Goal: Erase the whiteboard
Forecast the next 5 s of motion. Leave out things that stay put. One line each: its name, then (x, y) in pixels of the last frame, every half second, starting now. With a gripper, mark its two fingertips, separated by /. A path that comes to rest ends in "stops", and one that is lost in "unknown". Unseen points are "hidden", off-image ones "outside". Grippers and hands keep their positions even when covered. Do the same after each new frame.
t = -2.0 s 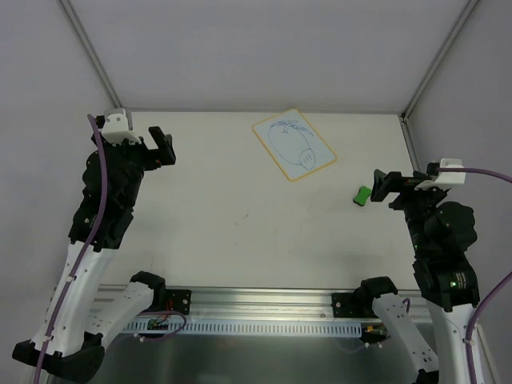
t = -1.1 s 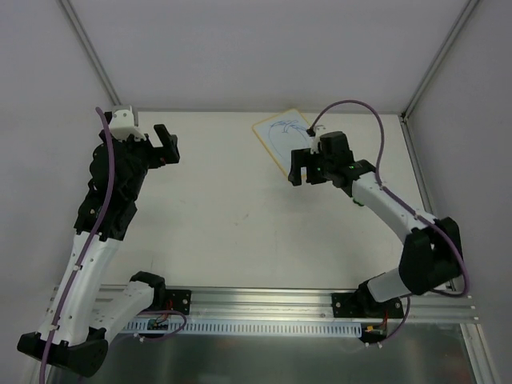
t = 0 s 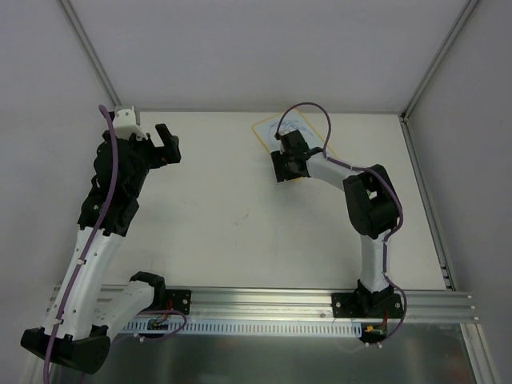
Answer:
yellow-framed whiteboard: (294, 145) (294, 146) (284, 181) (274, 204) (274, 204) (274, 205) (271, 207) (264, 213) stops
robot's left gripper: (142, 140)/(175, 136) (144, 140)/(177, 136) (145, 141)/(177, 136) (146, 142)/(178, 137) (148, 143)/(179, 138) (148, 143)/(180, 138) (153, 143)/(183, 138) (189, 158)/(216, 154) (214, 191)/(235, 187) (224, 186)/(234, 185) (230, 179)/(235, 179)
robot's right gripper: (278, 178)/(289, 176) (282, 179)/(287, 178) (263, 217)/(265, 216) (231, 240)/(234, 236) (280, 193)/(291, 189) (304, 205)/(314, 204) (297, 214)/(304, 214) (303, 208)/(315, 208) (342, 188)/(359, 194) (356, 185)/(370, 194) (354, 185)/(368, 194)

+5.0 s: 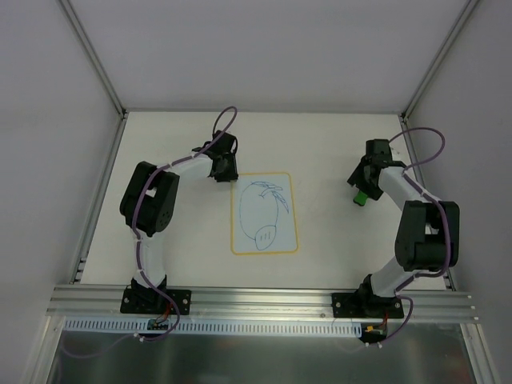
yellow-framed whiteboard: (264, 213) (264, 213) (264, 213) (264, 213) (265, 214) (267, 214) (270, 214) (274, 214) stops
green bone-shaped eraser: (362, 196) (362, 196) (337, 190) (306, 182) (283, 188) (272, 187) (271, 187) (277, 184) (262, 189) (297, 195) (270, 204)
robot's left gripper: (230, 179)/(235, 179) (232, 178)/(233, 178) (232, 178)/(233, 178) (233, 178)/(234, 178) (236, 179)/(237, 179) (236, 179)/(237, 179) (241, 180)/(241, 180) stops
robot's right gripper: (354, 185)/(368, 194) (359, 188)/(372, 198) (361, 193)/(365, 196) (305, 179)/(311, 179) (283, 187)/(289, 187) (261, 188)/(267, 187) (282, 184)/(288, 184) (274, 184)/(280, 183) (260, 189)/(265, 188) (294, 194)/(299, 194) (268, 204)/(273, 202)

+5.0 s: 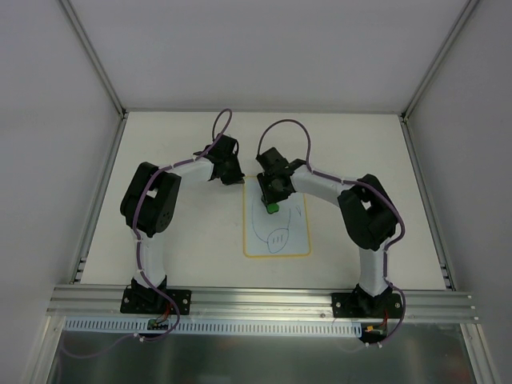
yellow-framed whiteboard: (276, 216) (276, 216) (272, 220) (265, 224) (273, 221) (274, 218) (274, 218) (274, 218) (265, 223) (260, 224) (258, 225)
green bone-shaped eraser: (270, 204) (285, 203) (287, 211) (278, 222) (293, 207) (277, 195) (264, 198) (298, 211) (288, 231) (271, 232) (268, 230)
robot's right gripper: (268, 204)/(273, 202) (288, 200)/(294, 200) (285, 210)/(291, 209) (278, 221)/(283, 220) (293, 204)/(299, 204) (273, 193)/(278, 192) (262, 197)/(267, 195) (296, 210)/(302, 209) (285, 231)/(290, 228) (265, 232)/(269, 229) (263, 229)/(274, 223)

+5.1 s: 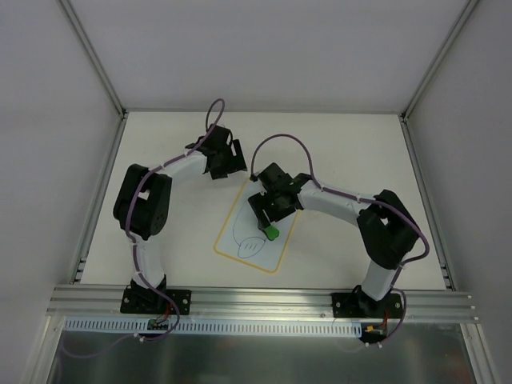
robot's left gripper: (227, 175)/(246, 169) (226, 168)/(251, 164) (247, 195)/(270, 206) (261, 203)/(274, 225) (263, 210)/(278, 231) (259, 210)/(278, 228) (261, 213)/(279, 231) (263, 210)/(281, 229) (264, 215)/(283, 234) (263, 218)/(279, 235) (265, 221)/(280, 238)
robot's right gripper: (262, 226)/(277, 217) (298, 197)/(311, 198) (300, 194)/(306, 194) (300, 193)/(302, 193) stops

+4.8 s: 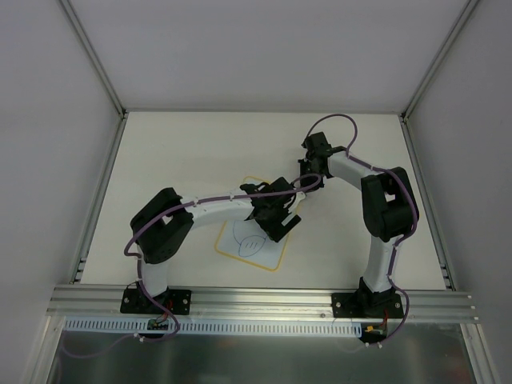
green bone-shaped eraser: hidden hidden (261, 212) (251, 199) (248, 208) (247, 211) (243, 217) (247, 238) (249, 222) (244, 209) (243, 220)
robot's left gripper: (264, 220)/(280, 238) (265, 221)/(279, 237) (252, 204)/(266, 215) (247, 189)/(262, 196) (235, 216)/(251, 222) (238, 210)/(255, 215) (234, 215)/(250, 221) (240, 234)/(256, 242) (241, 220)/(257, 226) (237, 204)/(253, 212) (231, 221)/(246, 230)
robot's right gripper: (301, 192)/(301, 192) (301, 192)/(301, 192) (301, 192)/(301, 192) (301, 192)/(301, 192) (301, 192)/(301, 192) (301, 192)/(301, 192) (300, 192)/(300, 192) (299, 192)/(299, 192) (298, 187)/(298, 187) (298, 178)/(298, 178) (298, 178)/(298, 178)

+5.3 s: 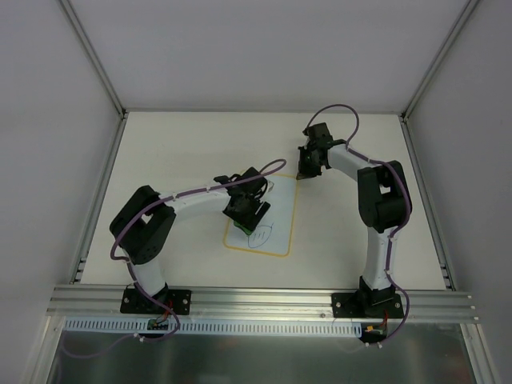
green bone-shaped eraser: (243, 226) (260, 232) (246, 221) (237, 222) (243, 227) (258, 226) (267, 219) (250, 225) (253, 227) (255, 230) (254, 233)
robot's left gripper: (238, 220)/(253, 230) (255, 225)/(268, 236) (239, 215)/(254, 223) (227, 215)/(242, 222) (235, 225)/(249, 235) (259, 218)/(272, 229) (262, 210)/(276, 220) (242, 218)/(258, 226) (240, 226)/(255, 234) (261, 216)/(275, 225) (243, 230)/(258, 239)

